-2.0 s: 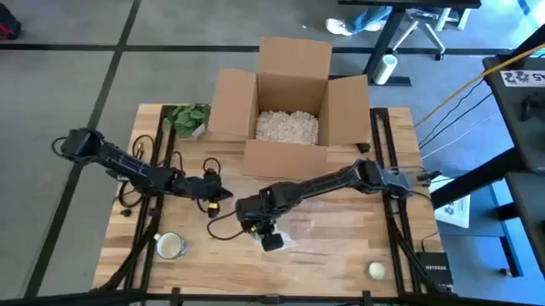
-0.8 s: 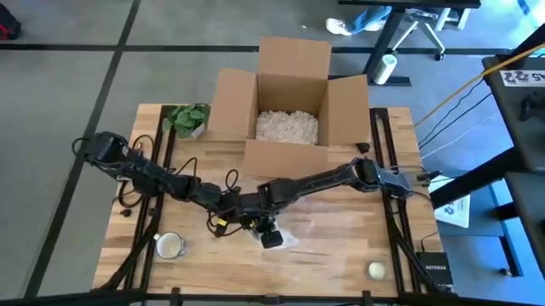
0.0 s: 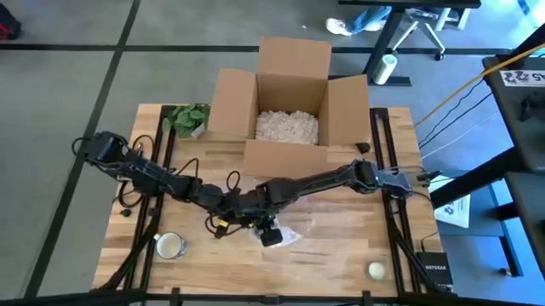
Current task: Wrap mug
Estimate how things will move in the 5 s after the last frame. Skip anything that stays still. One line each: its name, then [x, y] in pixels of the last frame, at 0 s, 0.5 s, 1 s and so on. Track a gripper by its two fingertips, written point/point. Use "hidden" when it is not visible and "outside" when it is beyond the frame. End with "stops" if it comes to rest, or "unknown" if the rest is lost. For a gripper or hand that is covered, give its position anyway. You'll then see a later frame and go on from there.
bubble-wrapped green mug: [269, 229] [269, 229] [269, 229] [269, 229] [269, 229] [269, 229] [270, 229] [271, 230] [273, 234] [266, 233] [254, 228]
left gripper: [256, 218]/[257, 216] [255, 218]/[256, 216] [252, 218]/[253, 215] [252, 218]/[253, 216] [252, 220]/[253, 218] [244, 229]/[245, 227] [237, 230]/[237, 228] [233, 234]/[233, 231] [230, 235]/[230, 232] [226, 228]/[226, 225] [215, 212]/[214, 209]
right gripper: [260, 225]/[261, 220] [261, 229]/[262, 217] [260, 231]/[262, 214] [260, 232]/[261, 212] [260, 230]/[261, 210] [260, 229]/[261, 210] [260, 227]/[262, 215] [262, 226]/[264, 220] [264, 232]/[265, 226] [257, 228]/[259, 223] [246, 223]/[247, 218]

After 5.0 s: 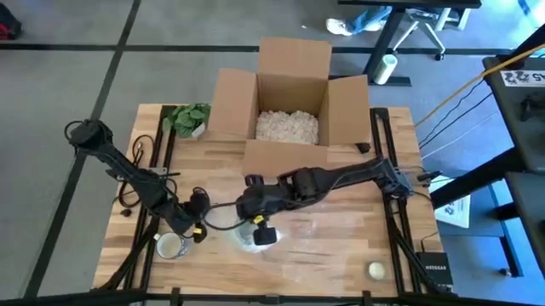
bubble-wrapped green mug: [254, 228] [216, 189] [254, 150] [291, 110] [290, 136] stops
left gripper: [215, 212]/[214, 209] [223, 217]/[222, 214] [225, 217]/[224, 215] [227, 218]/[226, 215] [230, 216]/[230, 213] [231, 215]/[231, 212] [231, 215]/[231, 212] [231, 215]/[231, 212] [231, 215]/[231, 212] [232, 219]/[232, 216] [222, 230]/[222, 228]
right gripper: [246, 223]/[247, 218] [221, 189]/[222, 184] [255, 147]/[257, 143] [289, 105]/[292, 102] [288, 135]/[290, 131] [288, 141]/[292, 130] [288, 127]/[294, 114] [282, 127]/[288, 114] [263, 166]/[267, 153] [232, 215]/[234, 204] [213, 247]/[213, 241]

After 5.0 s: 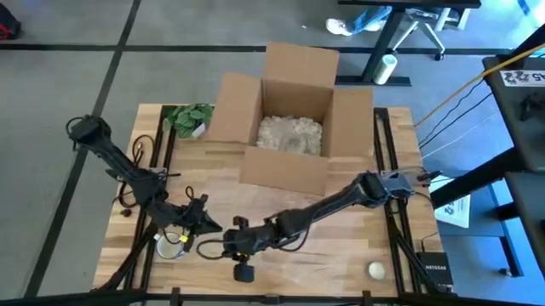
left gripper: [222, 230]/[222, 228] [212, 235]/[212, 233] [199, 219]/[199, 217] [180, 211]/[179, 206] [162, 219]/[166, 210] [156, 224]/[169, 216] [159, 235]/[174, 227] [161, 239]/[176, 231] [164, 241]/[176, 234] [166, 240]/[173, 236] [166, 239]/[170, 236]
right gripper: [213, 247]/[213, 241] [232, 254]/[232, 250] [267, 246]/[267, 244] [287, 231]/[287, 228] [295, 223]/[295, 220] stops

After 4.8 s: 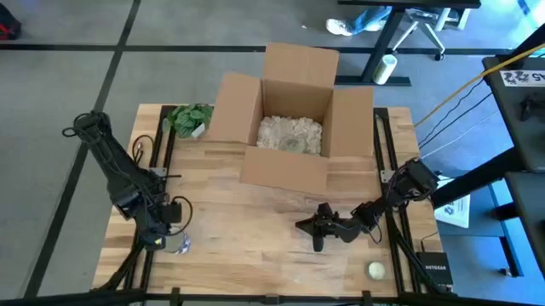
bubble-wrapped green mug: [290, 139] [290, 139] [290, 139] [290, 139] [290, 139] [290, 139] [290, 139] [291, 137] [293, 133] [295, 130] [295, 129]
white mug with blue pattern: [174, 241] [174, 241] [174, 241] [174, 241] [174, 241] [179, 239] [208, 229] [231, 222] [242, 221] [254, 219] [257, 218]
open cardboard box: [291, 125] [291, 125] [291, 125] [291, 125] [291, 125] [291, 125] [291, 125] [293, 123] [295, 119] [297, 115] [297, 114]
left gripper: [166, 239]/[170, 236] [166, 238]/[170, 236] [166, 238]/[170, 236] [167, 238]/[171, 235] [167, 238]/[171, 235] [172, 235]/[176, 233] [199, 226]/[203, 224] [222, 219]/[226, 218] [234, 217]/[238, 217] [245, 215]/[250, 215] [246, 214]/[254, 214]
right gripper: [295, 225]/[295, 223] [295, 225]/[295, 223] [295, 225]/[295, 223] [295, 225]/[295, 223] [295, 225]/[295, 223] [295, 226]/[295, 223] [294, 230]/[294, 227] [293, 233]/[293, 231] [293, 235]/[293, 233] stops

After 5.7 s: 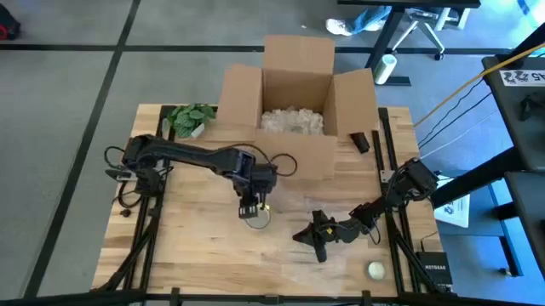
clear bubble wrap sheet: [274, 228] [274, 228] [274, 228] [274, 228] [274, 228] [274, 228] [273, 228] [272, 228] [265, 226] [257, 224] [255, 224]
left gripper: [243, 212]/[258, 212] [237, 206]/[252, 202] [239, 208]/[238, 197] [228, 198]/[227, 190] [226, 197]/[224, 190] [224, 197]/[222, 190] [223, 199]/[223, 193] [223, 201]/[223, 195] [224, 201]/[224, 195] [222, 206]/[223, 200] [219, 213]/[220, 207]
right gripper: [292, 238]/[292, 235] [291, 237]/[291, 235] [290, 239]/[290, 236] [296, 239]/[297, 235] [326, 243]/[328, 232] [338, 243]/[342, 230] [326, 237]/[329, 230] [313, 232]/[315, 229] [291, 219]/[293, 218] [260, 215]/[261, 212] [253, 215]/[254, 213]

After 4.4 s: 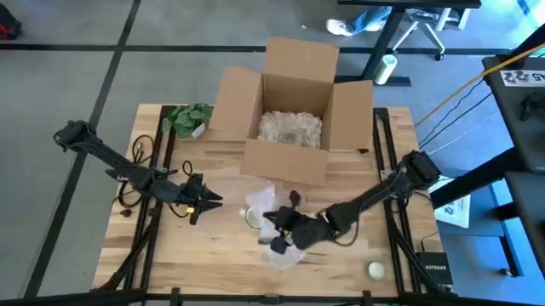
bubble-wrapped green mug: [290, 133] [290, 133] [282, 136] [277, 137] stops
white mug with blue pattern: [257, 217] [257, 217] [257, 217] [258, 218] [263, 222] [269, 227] [266, 228] stops
clear bubble wrap sheet: [257, 224] [255, 224] [254, 224] [254, 224] [257, 227] [261, 230] [260, 232] [259, 233] [260, 233] stops
open cardboard box: [292, 119] [292, 119] [286, 119] [283, 119] stops
left gripper: [223, 205]/[223, 198] [220, 212]/[221, 206] [217, 216]/[218, 210] [214, 219]/[215, 213] [208, 220]/[208, 213] [205, 218]/[203, 211] [208, 218]/[206, 210] [212, 218]/[210, 210] [213, 224]/[216, 216] [219, 231]/[225, 224] [232, 230]/[234, 222]
right gripper: [262, 215]/[263, 212] [253, 214]/[254, 212] [252, 220]/[253, 216] [253, 224]/[255, 221] [260, 229]/[261, 225] [266, 233]/[267, 230] [262, 234]/[264, 231] stops

